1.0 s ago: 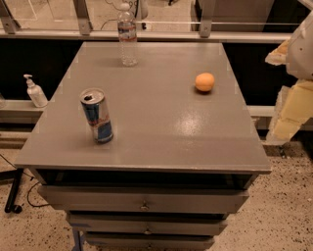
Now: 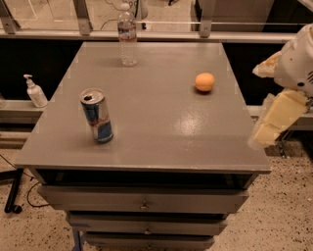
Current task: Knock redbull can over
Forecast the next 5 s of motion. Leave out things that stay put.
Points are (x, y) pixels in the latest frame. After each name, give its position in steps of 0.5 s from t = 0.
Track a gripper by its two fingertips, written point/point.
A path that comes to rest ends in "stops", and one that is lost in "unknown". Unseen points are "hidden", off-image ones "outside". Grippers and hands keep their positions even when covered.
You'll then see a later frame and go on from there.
blue and silver Red Bull can: (97, 116) (97, 116) (97, 116) (97, 116) (97, 116) (97, 116) (97, 116) (97, 116) (97, 112) (103, 102) (116, 94)
robot gripper with yellow fingers: (253, 145)/(254, 72) (219, 134)/(231, 70) (186, 124)/(207, 69) (160, 120)/(188, 72) (148, 132)/(177, 82) (137, 143)/(166, 93) (118, 150)/(147, 101) (101, 145)/(127, 103) (91, 129)/(102, 107) (97, 119)/(107, 100) (112, 111)/(118, 94)

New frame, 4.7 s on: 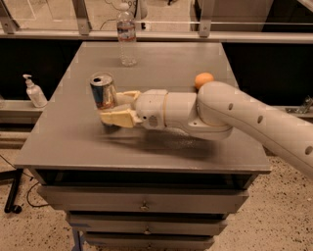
blue and silver Red Bull can: (105, 99) (121, 92) (137, 85) (158, 85) (178, 101) (186, 114) (179, 121) (172, 120) stops
robot gripper with yellow fingers: (99, 116)/(109, 98) (119, 108)/(123, 93) (138, 100)/(138, 87) (162, 100)/(160, 87) (184, 114)/(183, 100) (193, 128)/(193, 111) (185, 135)/(186, 118) (179, 133)/(181, 117) (173, 137)/(179, 109) (173, 141)/(183, 97) (181, 137)/(193, 85)

